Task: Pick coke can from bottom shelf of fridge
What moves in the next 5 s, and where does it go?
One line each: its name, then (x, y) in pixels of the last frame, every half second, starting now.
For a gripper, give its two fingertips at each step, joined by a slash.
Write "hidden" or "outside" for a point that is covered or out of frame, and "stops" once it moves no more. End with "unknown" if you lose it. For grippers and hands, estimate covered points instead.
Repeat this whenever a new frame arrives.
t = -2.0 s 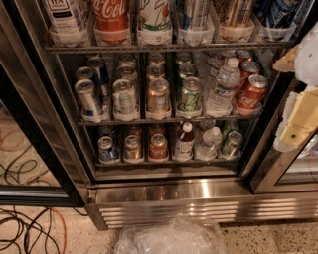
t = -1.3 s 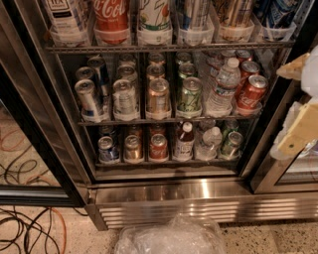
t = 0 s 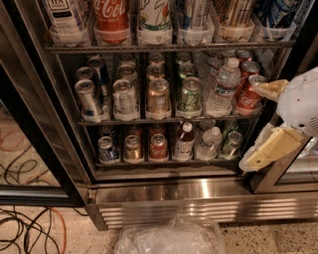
robot gripper: (242, 168)/(255, 88) (229, 168)/(250, 96) (209, 169)/(239, 105) (193, 170)/(232, 113) (192, 172)/(232, 115) (187, 190)/(228, 136) (184, 195)/(227, 144) (182, 196)/(225, 148) (178, 201)/(221, 158) (174, 206)/(217, 168) (173, 207)/(216, 171)

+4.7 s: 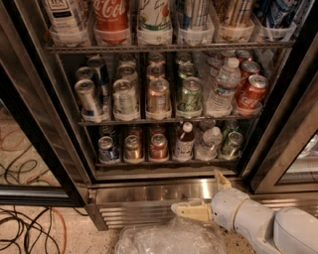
robot gripper: (173, 207)/(216, 171) (172, 209)/(215, 173) (168, 215)/(210, 179) (162, 217)/(204, 182) (156, 219)/(198, 185) (155, 218)/(197, 183) (152, 215)/(193, 182) (144, 211)/(187, 178) (140, 209)/(183, 176) (138, 207)/(181, 175) (135, 205)/(179, 173)

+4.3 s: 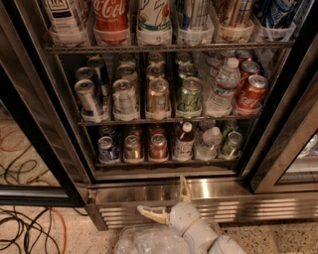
robot gripper: (139, 208)/(182, 176) (136, 205)/(180, 174) (133, 203)/(178, 172) (130, 199)/(176, 169) (128, 191)/(177, 169) (128, 189)/(177, 167) (129, 186)/(176, 164) (129, 179)/(175, 158) (129, 177)/(175, 156) (134, 170)/(168, 156) (135, 167)/(166, 155)

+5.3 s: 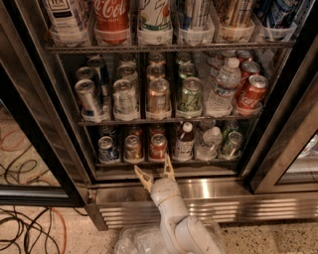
robot gripper: (135, 166)/(166, 154) (138, 161)/(166, 151) (140, 157)/(167, 147) (141, 152)/(168, 144) (143, 148)/(170, 141) (143, 146)/(169, 140) (147, 144)/(167, 140) (148, 144)/(167, 140) (148, 144)/(167, 140) (148, 142)/(168, 138) (148, 140)/(169, 137)

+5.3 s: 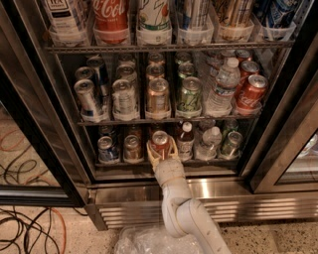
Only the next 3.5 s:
red coke can: (160, 144) (162, 146) (161, 148) (160, 151) (160, 153) (159, 158) (155, 167) (153, 178)
robot gripper: (149, 141)/(170, 137) (151, 146)/(172, 138) (150, 151)/(171, 139) (148, 155)/(169, 141) (148, 159)/(168, 143) (147, 166)/(165, 147) (144, 179)/(161, 155) (141, 190)/(158, 163)

